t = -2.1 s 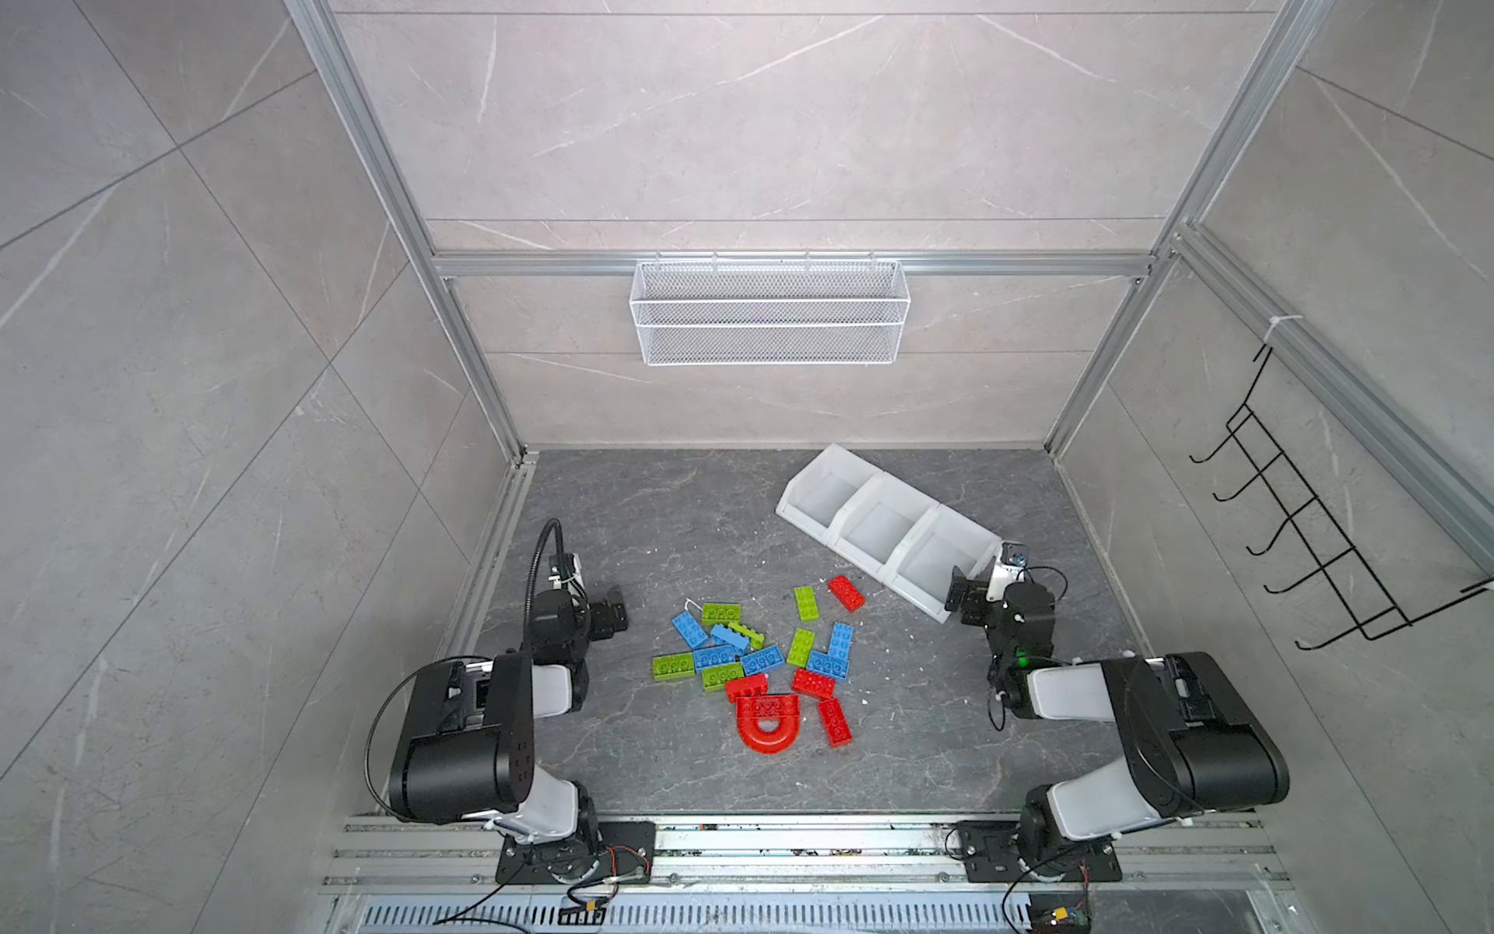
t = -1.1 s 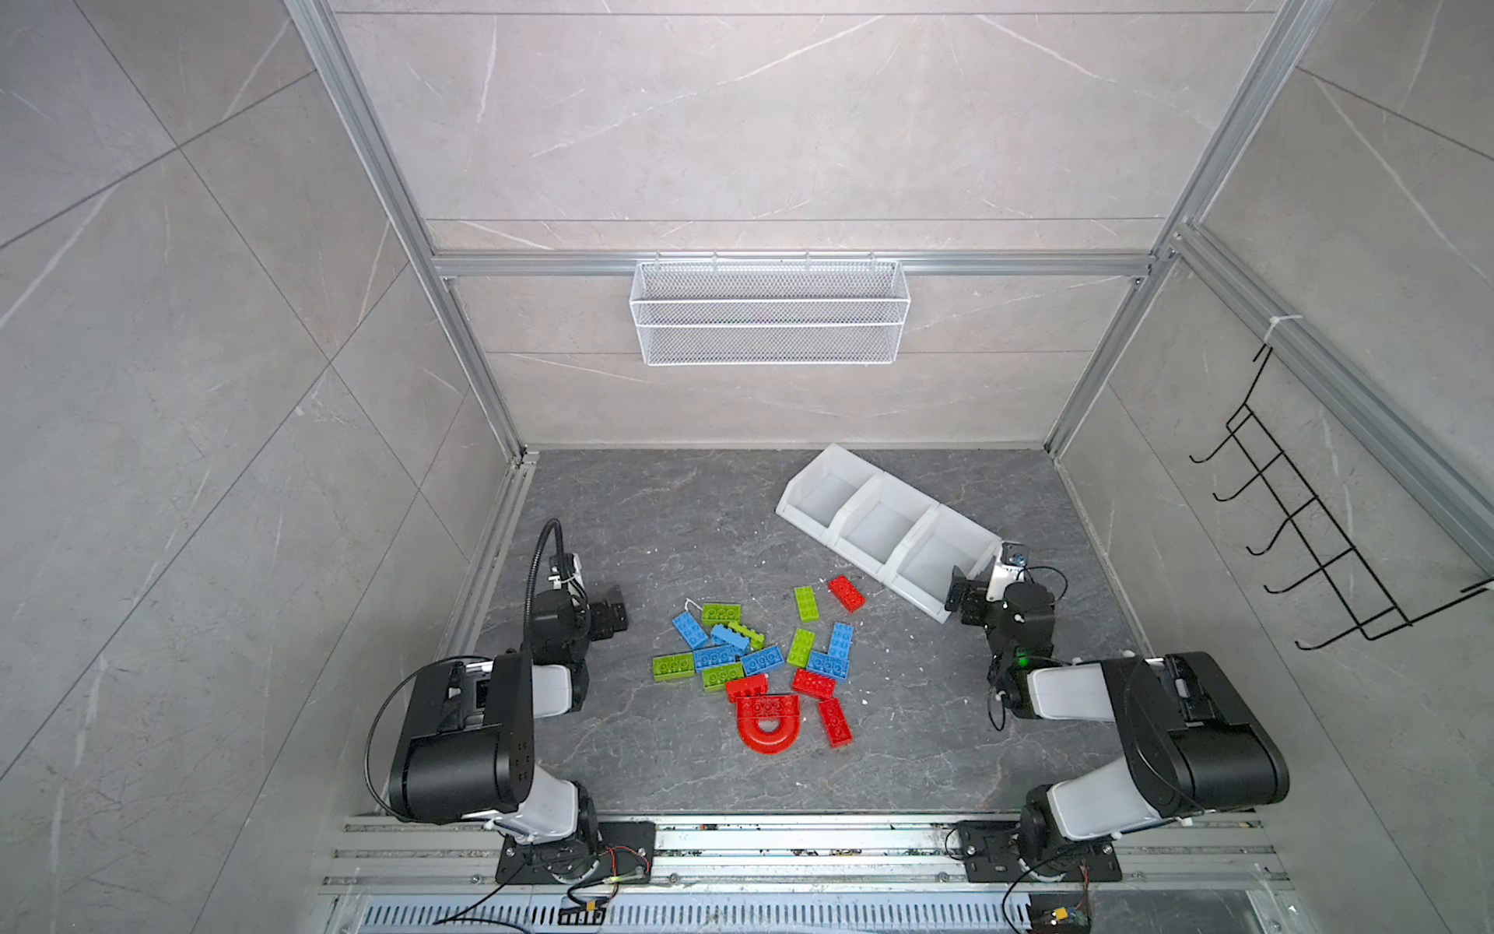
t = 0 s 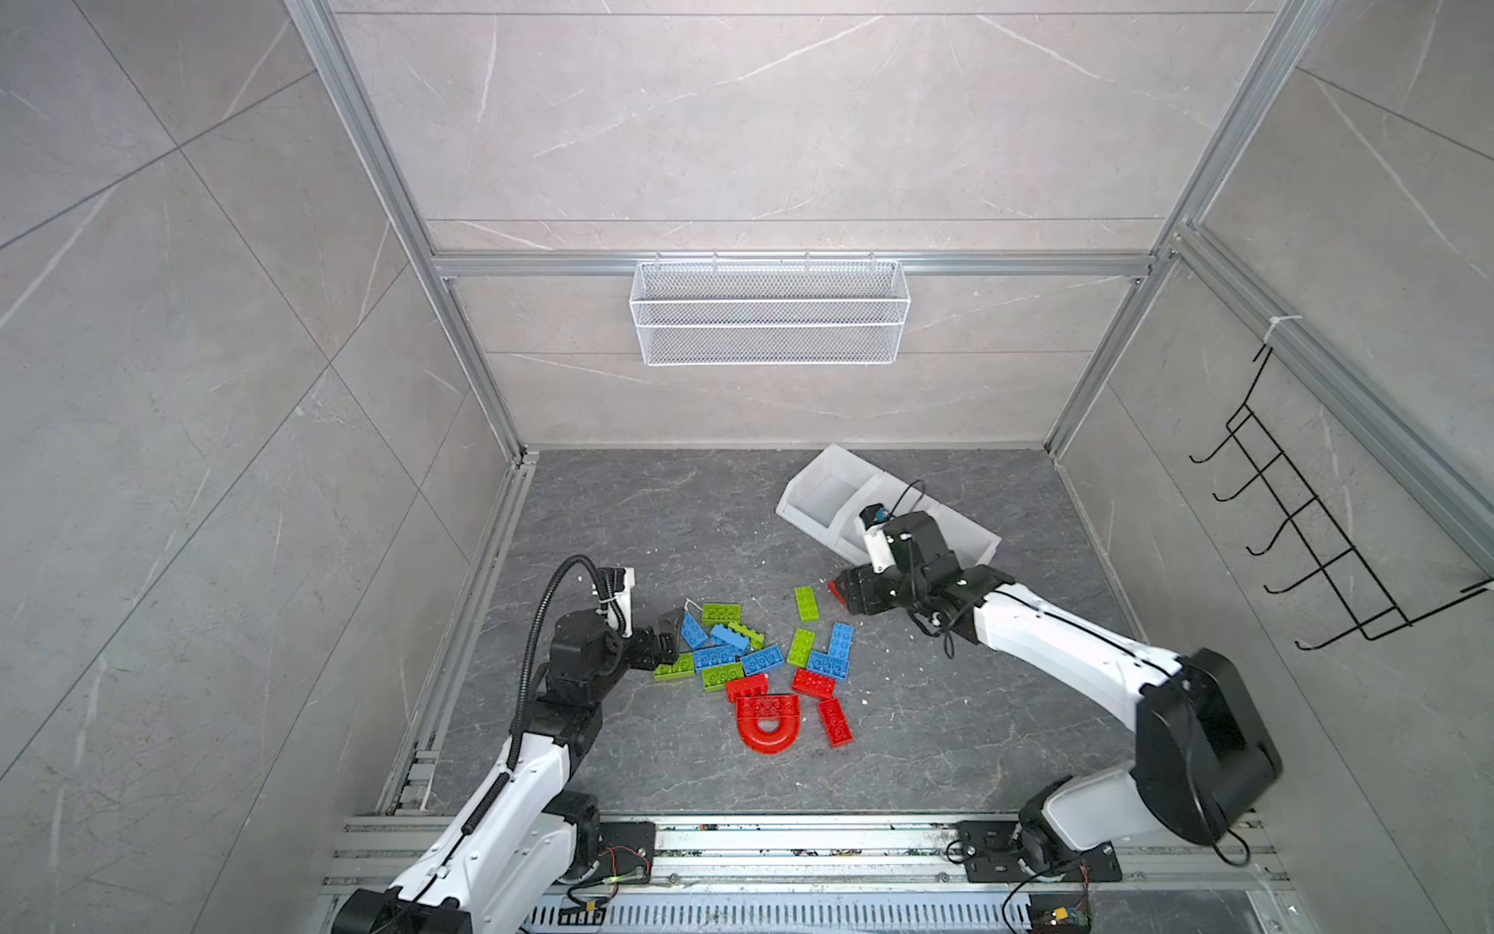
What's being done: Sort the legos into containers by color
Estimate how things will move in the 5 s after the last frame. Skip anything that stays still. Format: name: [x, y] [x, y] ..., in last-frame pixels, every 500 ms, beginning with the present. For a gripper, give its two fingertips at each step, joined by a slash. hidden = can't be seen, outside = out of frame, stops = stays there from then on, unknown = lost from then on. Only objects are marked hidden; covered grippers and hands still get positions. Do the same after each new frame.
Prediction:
red lego brick: [845, 593] [845, 593] hidden hidden hidden [894, 521] [934, 549] [927, 577] hidden hidden hidden
right gripper: [843, 607]/[847, 579] [833, 616]/[850, 591] [831, 605]/[852, 584] [831, 601]/[848, 586] [840, 593]/[853, 578] [887, 539]/[899, 521] [924, 558]/[936, 539] [917, 567]/[938, 546] [887, 584]/[896, 558] [817, 626]/[830, 601] [796, 625]/[819, 611]

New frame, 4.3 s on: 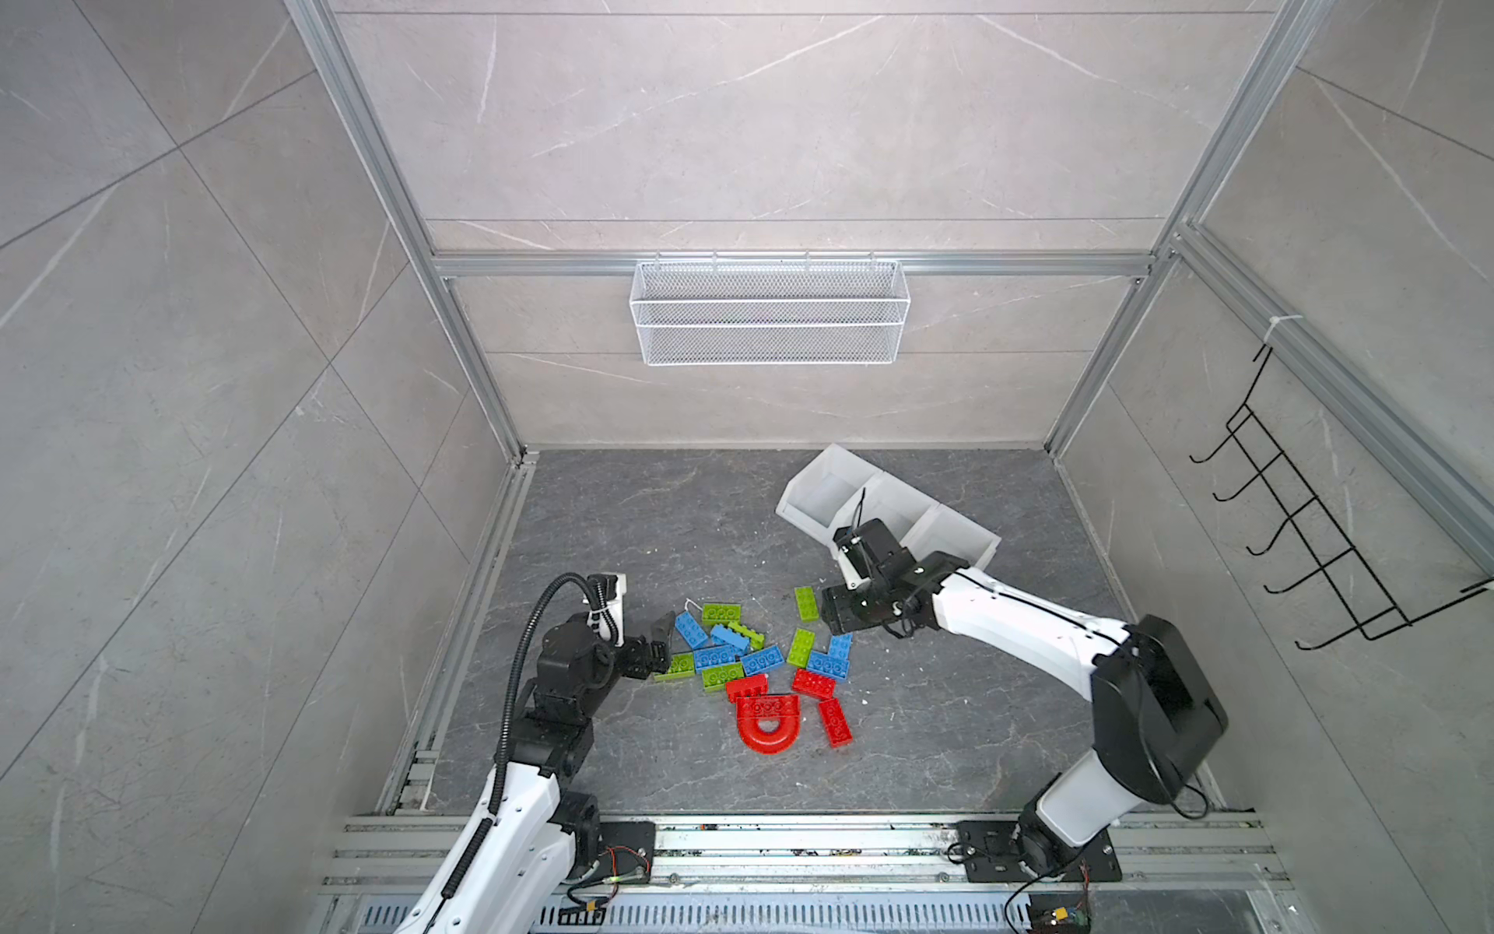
green lego brick: [808, 602] hidden hidden hidden hidden [871, 544] stops
right gripper: [824, 626]/[833, 598] [802, 626]/[822, 609] [796, 614]/[817, 607] [819, 571]/[839, 564] [850, 537]/[868, 530] [860, 528]/[885, 521] [861, 564]/[883, 555] [841, 627]/[865, 621] [827, 648]/[854, 646] stops

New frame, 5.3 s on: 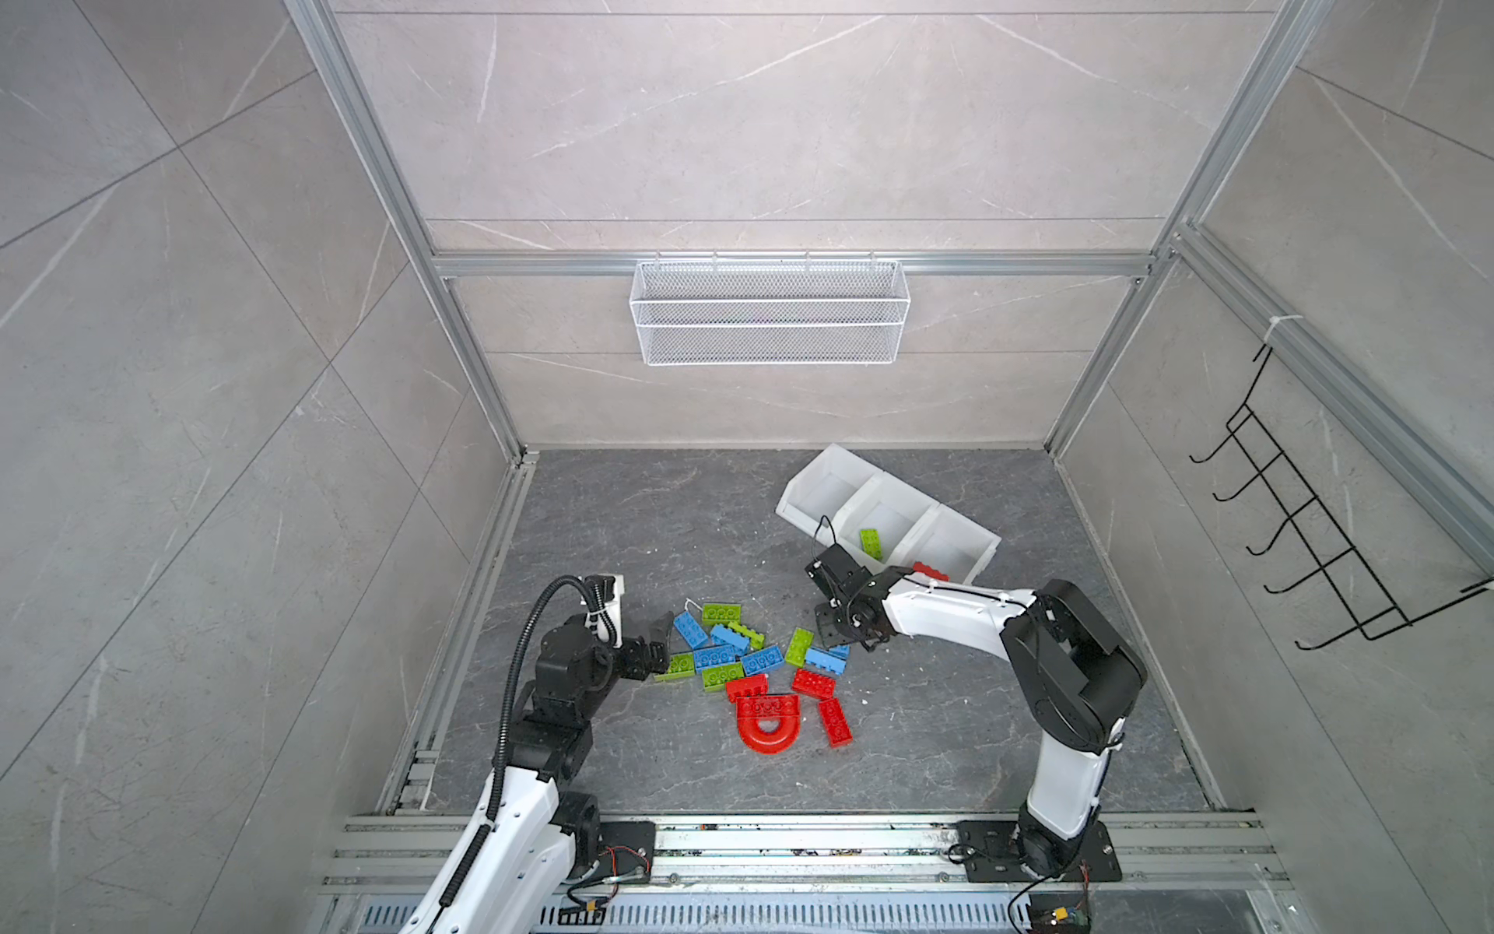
green lego brick: [871, 544] hidden [871, 544] [871, 544] [871, 544] [871, 544] [871, 544] [867, 542] [855, 552] [843, 553] [840, 553]
blue lego brick: [840, 642] [845, 612] [835, 521] [831, 490] [818, 497] [809, 497] [808, 497] [802, 499] [779, 529] [766, 542] [763, 542]
white three-compartment tray: [887, 532] [887, 532] [887, 532] [887, 532] [887, 532] [887, 532] [887, 532] [883, 531] [864, 535] [852, 534] [850, 532]
right gripper: [829, 637]/[850, 640] [833, 607]/[854, 609] [824, 519]/[844, 523] [822, 486]/[840, 490] [823, 486]/[848, 493] [874, 525]/[898, 532] [892, 540]/[912, 547] [892, 538]/[905, 543] [884, 533]/[895, 536] [871, 525]/[887, 527] [850, 561]/[870, 556]

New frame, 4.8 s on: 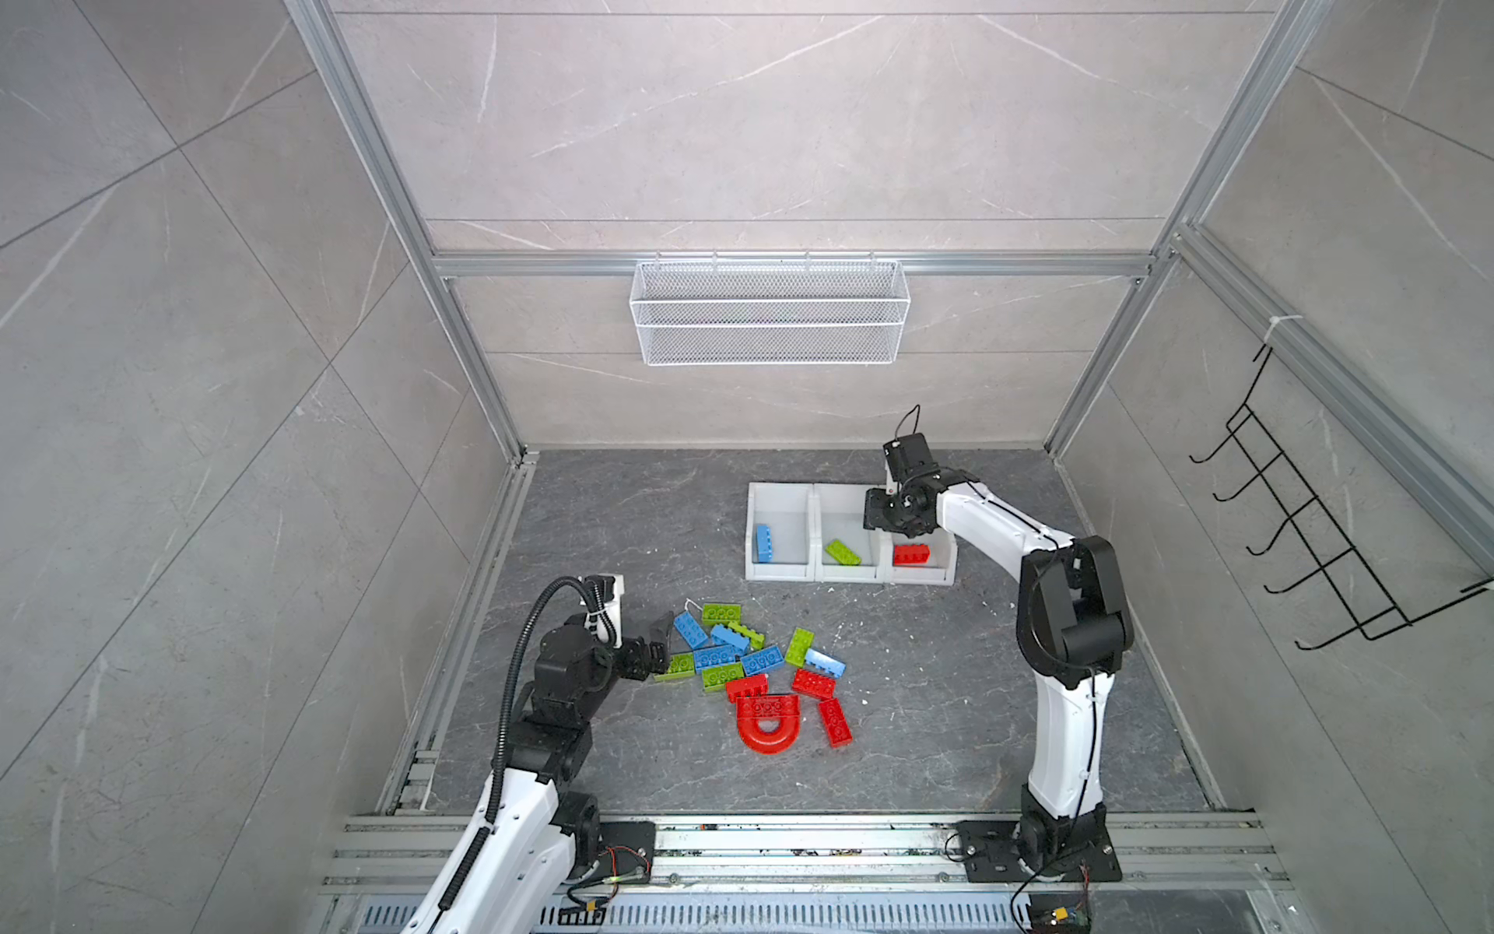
blue lego brick: [824, 663] [824, 663] hidden hidden hidden hidden hidden [791, 546] stops
right gripper: [864, 521]/[887, 523] [830, 621]/[845, 605] [816, 668]/[829, 646] [819, 668]/[830, 650] [829, 663]/[838, 646] [819, 619]/[832, 605] [781, 555]/[799, 550] [770, 538]/[796, 535] [792, 608]/[813, 592] [802, 678]/[819, 658] [801, 691]/[818, 670]

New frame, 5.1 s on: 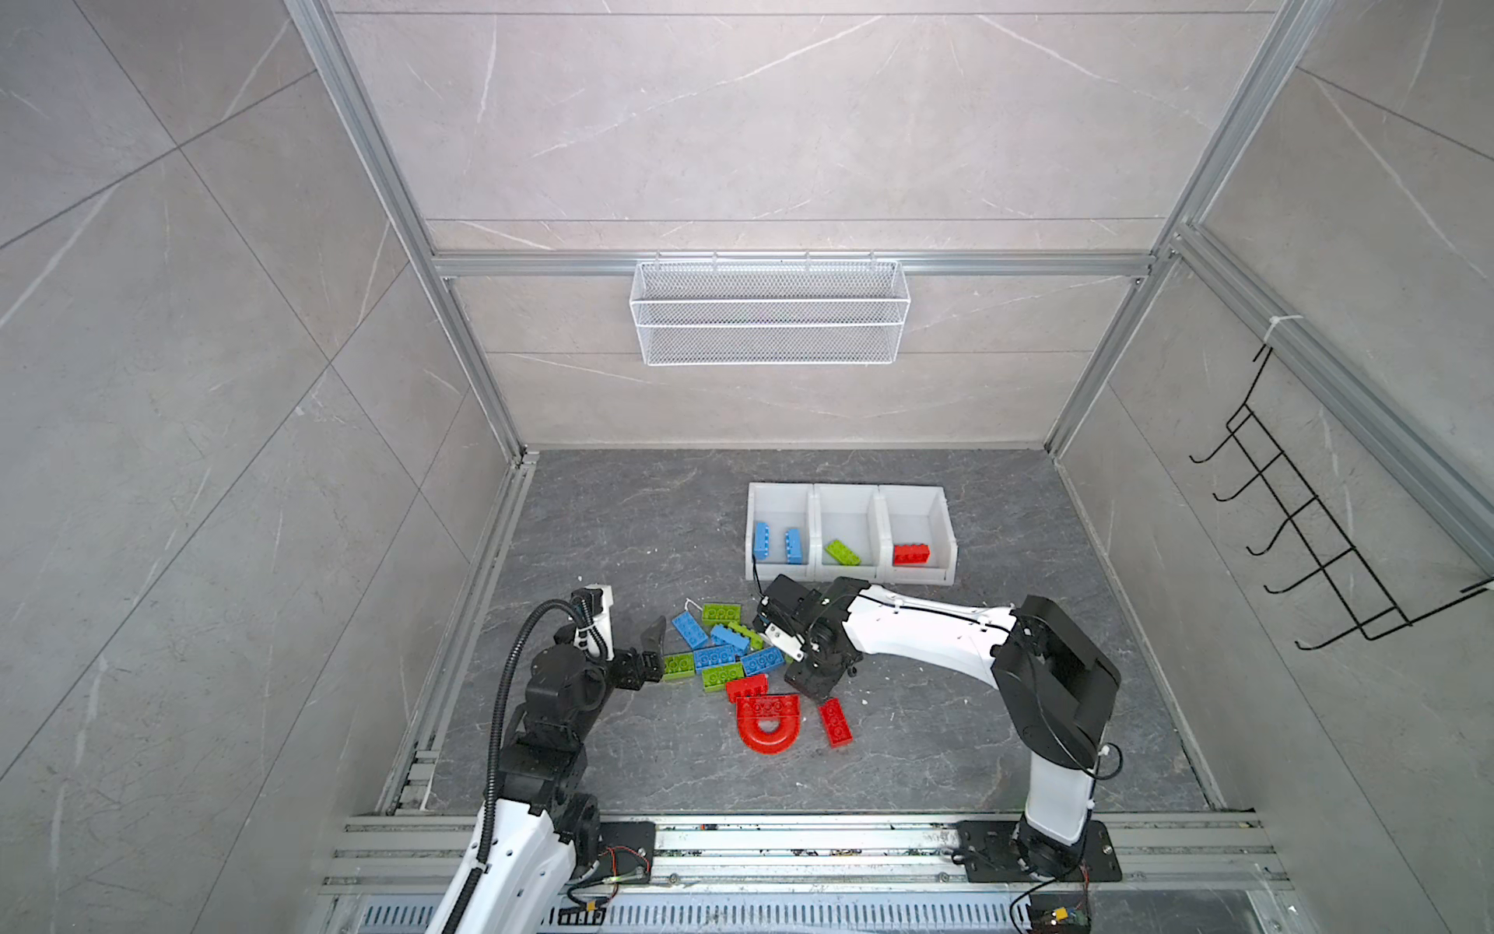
red lego brick: hidden hidden [864, 588] [910, 542] [916, 528] [910, 525] hidden [913, 528] stops
left gripper: [663, 616]/[658, 670] [663, 616]/[658, 670] [663, 616]/[658, 670] [661, 618]/[658, 672] [655, 618]/[655, 670] [647, 616]/[649, 665] [696, 530]/[679, 577] [703, 537]/[689, 579] stops
right gripper: [801, 691]/[817, 670] [803, 687]/[815, 670] [850, 614]/[863, 599] [908, 551]/[920, 538] [910, 534]/[924, 521] [899, 525]/[915, 509] [866, 602]/[878, 579] [845, 722]/[859, 698] [831, 745]/[852, 726] [829, 733]/[850, 724] [868, 624]/[888, 614]

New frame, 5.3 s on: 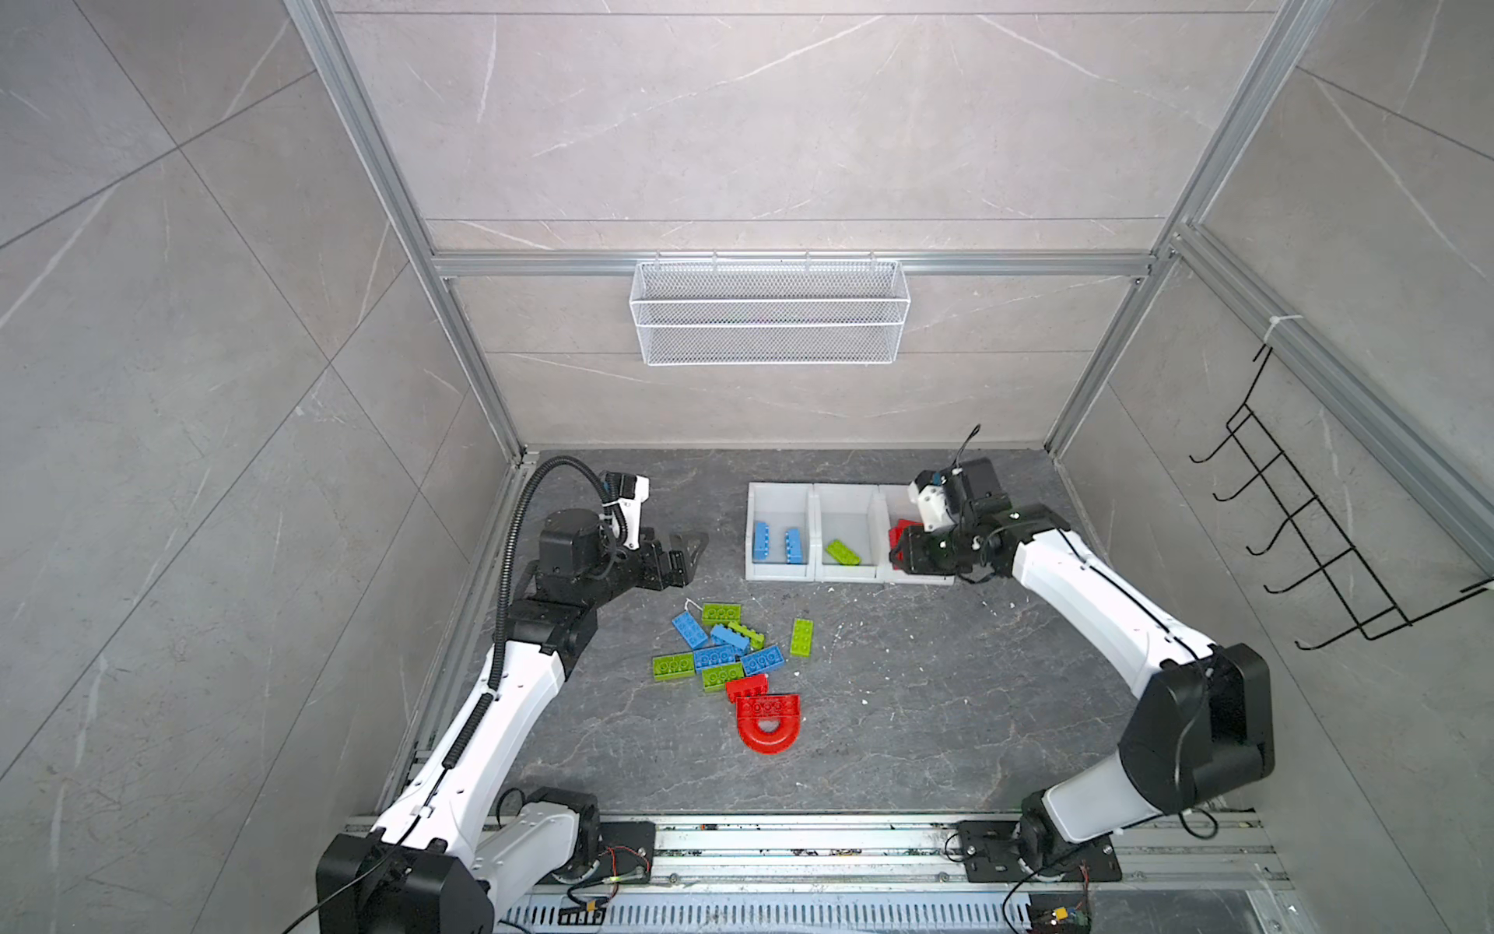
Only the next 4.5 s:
green lego brick: [801, 637] [801, 637] [801, 637] [801, 637] [801, 637] hidden hidden hidden [864, 558] [859, 539]
left gripper: [705, 535]/[689, 574] [693, 525]/[678, 566] [684, 515]/[670, 557] stops
right gripper: [892, 558]/[910, 549] [907, 531]/[926, 521] [895, 524]/[917, 514] [833, 571]/[856, 565] [790, 629]/[819, 628] [785, 643]/[815, 643] [787, 644]/[812, 644] [795, 643]/[816, 643] [833, 600]/[853, 600] [852, 551]/[871, 551]

